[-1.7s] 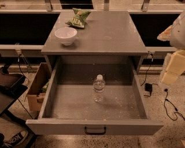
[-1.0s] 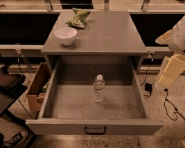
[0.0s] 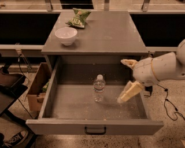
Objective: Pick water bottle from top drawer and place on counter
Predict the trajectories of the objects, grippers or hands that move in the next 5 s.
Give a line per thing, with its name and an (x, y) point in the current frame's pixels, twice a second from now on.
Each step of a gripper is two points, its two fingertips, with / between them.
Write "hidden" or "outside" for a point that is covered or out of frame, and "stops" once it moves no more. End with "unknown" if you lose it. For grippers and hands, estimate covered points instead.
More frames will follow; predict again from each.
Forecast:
clear plastic water bottle: (99, 89) (99, 89) (99, 89) (99, 89) (99, 89) (98, 89) (97, 89) (96, 88) (92, 86) (87, 78) (83, 63)
white gripper with yellow fingers: (119, 101)/(121, 61) (107, 93)/(114, 60) (100, 91)/(109, 63) (99, 93)/(106, 67) (101, 98)/(105, 71) (97, 97)/(101, 75) (92, 97)/(97, 78) (89, 95)/(93, 82) (84, 91)/(87, 81) (79, 84)/(82, 74) (74, 69)/(78, 60)

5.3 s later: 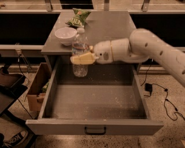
clear plastic water bottle: (80, 53) (86, 29) (89, 15) (96, 14) (108, 19) (111, 24) (113, 25) stops
white gripper with yellow fingers: (71, 60)/(76, 50) (77, 36)/(81, 28) (81, 23)/(84, 15) (88, 21)/(91, 14) (99, 24)/(103, 17) (103, 28)/(107, 22) (105, 29)/(108, 23) (105, 29)/(108, 23) (104, 29)/(108, 23) (101, 33)/(108, 20) (102, 33)/(112, 16)

